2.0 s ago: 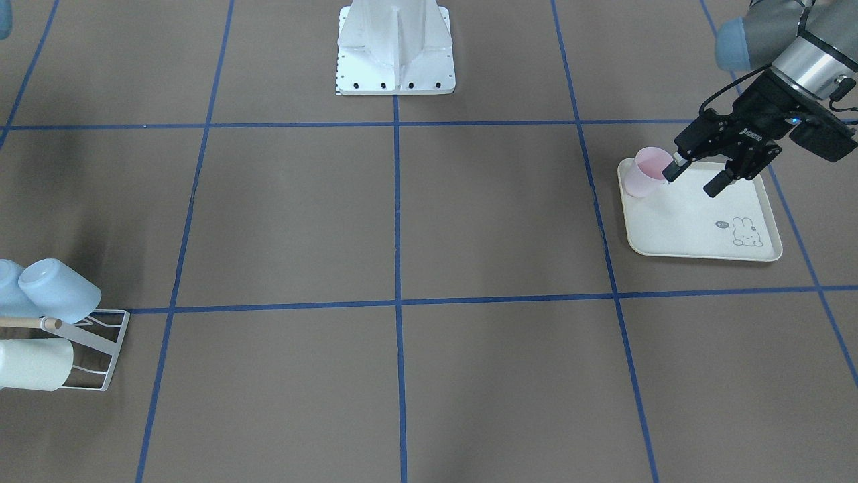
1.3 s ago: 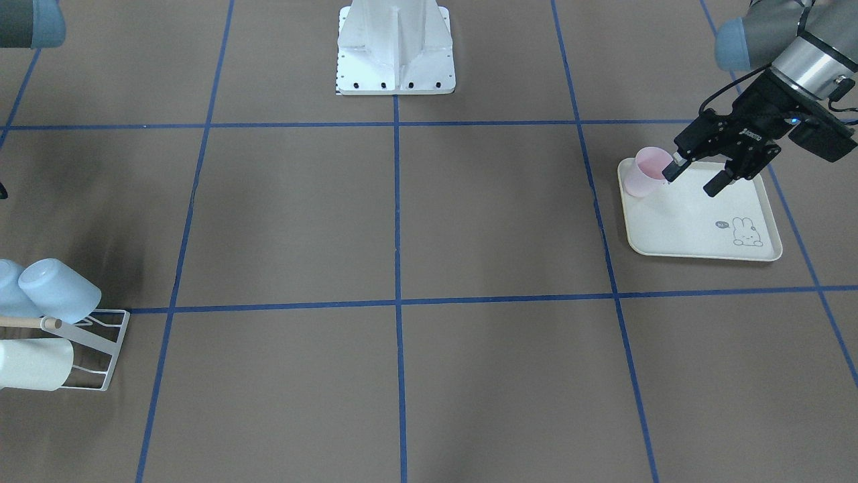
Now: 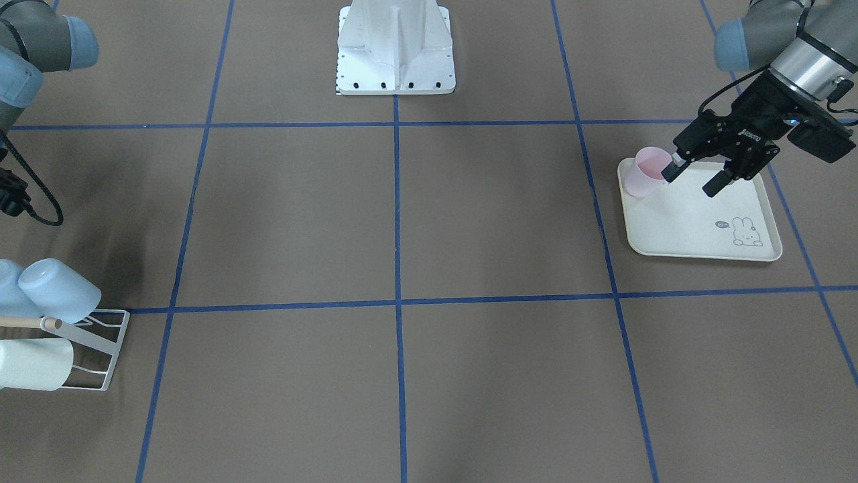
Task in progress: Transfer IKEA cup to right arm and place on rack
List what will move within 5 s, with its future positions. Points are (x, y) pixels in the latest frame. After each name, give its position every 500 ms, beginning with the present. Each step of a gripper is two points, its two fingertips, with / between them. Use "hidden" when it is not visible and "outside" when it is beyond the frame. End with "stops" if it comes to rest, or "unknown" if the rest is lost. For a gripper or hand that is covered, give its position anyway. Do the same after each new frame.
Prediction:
robot's left gripper: (704, 194)/(666, 179) (704, 194)/(667, 179) (704, 194)/(666, 179) (704, 194)/(666, 180) (704, 194)/(666, 179) (706, 193)/(668, 179) (706, 192)/(669, 178) (710, 196)/(672, 183) (716, 198)/(678, 187) (706, 196)/(667, 189) (718, 178)/(677, 173)
robot's right gripper: outside outside outside outside outside outside (4, 238)/outside (97, 215)/(61, 244) (208, 172)/(163, 208) (273, 156)/(235, 192) (279, 157)/(240, 192)

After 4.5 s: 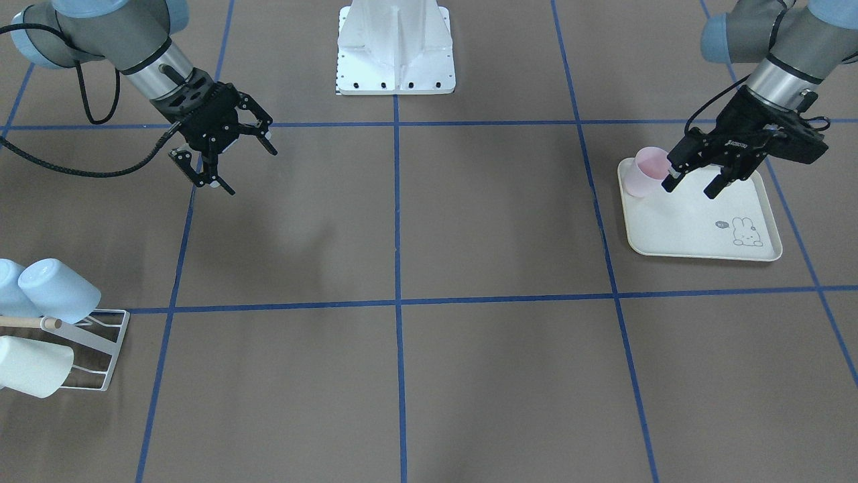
pink cup: (649, 172) (649, 172) (649, 172) (649, 172) (650, 172) (660, 175) (667, 176) (624, 157) (582, 137) (545, 114) (511, 88)
robot's left gripper: (706, 196)/(667, 189) (718, 178)/(677, 173) (701, 168)/(662, 162) (688, 168)/(659, 163) (674, 169)/(668, 168) (677, 172)/(675, 172) (696, 176)/(694, 176) (652, 174)/(650, 174) (606, 138)/(605, 137) (575, 106)/(574, 105) (541, 88)/(541, 87)
robot's right gripper: (273, 156)/(234, 192) (279, 157)/(240, 192) (277, 158)/(239, 193) (270, 163)/(231, 198) (271, 164)/(232, 199) (273, 164)/(234, 199) (286, 164)/(247, 200) (325, 170)/(288, 206) (368, 155)/(332, 190) (410, 128)/(379, 162) (451, 89)/(428, 124)

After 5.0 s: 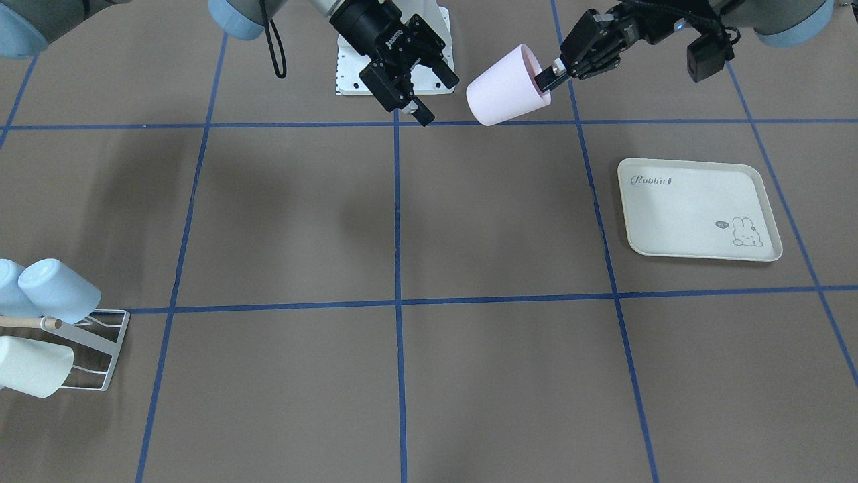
pink cup: (508, 86) (501, 84) (496, 82) (485, 77) (478, 75) (474, 74) (471, 75) (470, 78) (442, 109) (402, 150) (307, 184)
robot's left gripper: (540, 88)/(539, 87) (534, 86)/(533, 85) (526, 84)/(526, 83) (519, 80)/(519, 79) (507, 77)/(507, 76) (502, 77)/(501, 76) (501, 77)/(500, 76) (510, 80)/(494, 63) (540, 105)/(516, 82) (609, 158)/(579, 143) (684, 177)/(646, 165)
robot's right gripper: (454, 87)/(431, 122) (462, 79)/(442, 112) (464, 76)/(448, 106) (465, 76)/(449, 105) (464, 77)/(449, 105) (465, 78)/(450, 105) (466, 85)/(453, 106) (464, 91)/(451, 110) (448, 113)/(432, 132) (393, 154)/(372, 173) (299, 190)/(280, 212)

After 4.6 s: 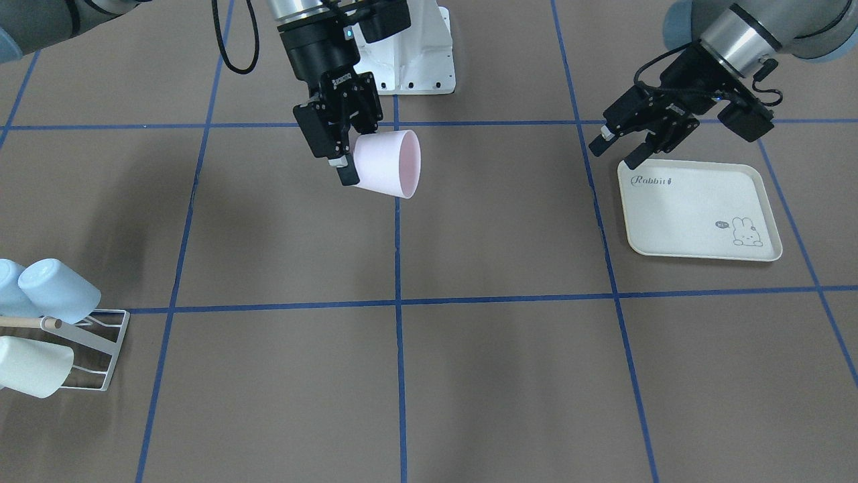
pink cup: (385, 162) (281, 192) hidden hidden hidden hidden hidden hidden hidden hidden hidden
robot's left gripper: (627, 166)/(594, 152) (697, 180)/(658, 168) (725, 186)/(683, 174) (766, 187)/(719, 175) stops
robot's right gripper: (372, 164)/(351, 185) (268, 193)/(250, 216) (138, 207)/(124, 235) outside outside outside outside outside outside outside outside

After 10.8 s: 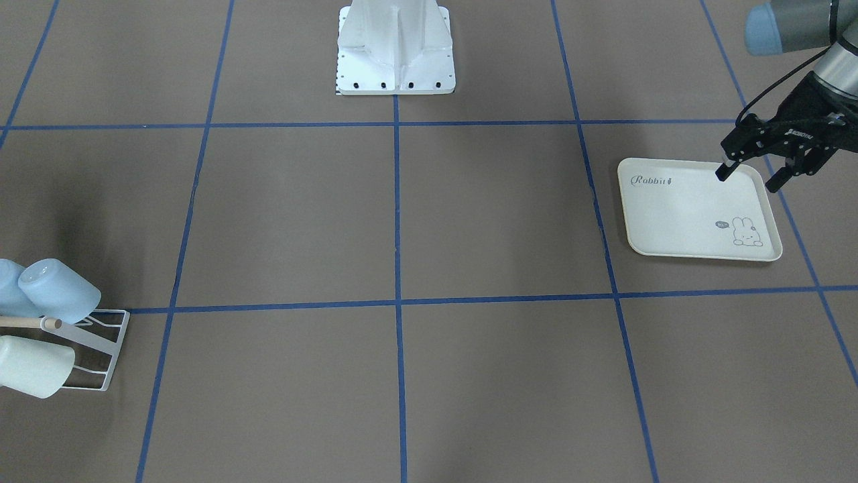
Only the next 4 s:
robot's left gripper: (767, 190)/(720, 179) (796, 190)/(746, 178) outside/(843, 166) outside outside outside outside stops

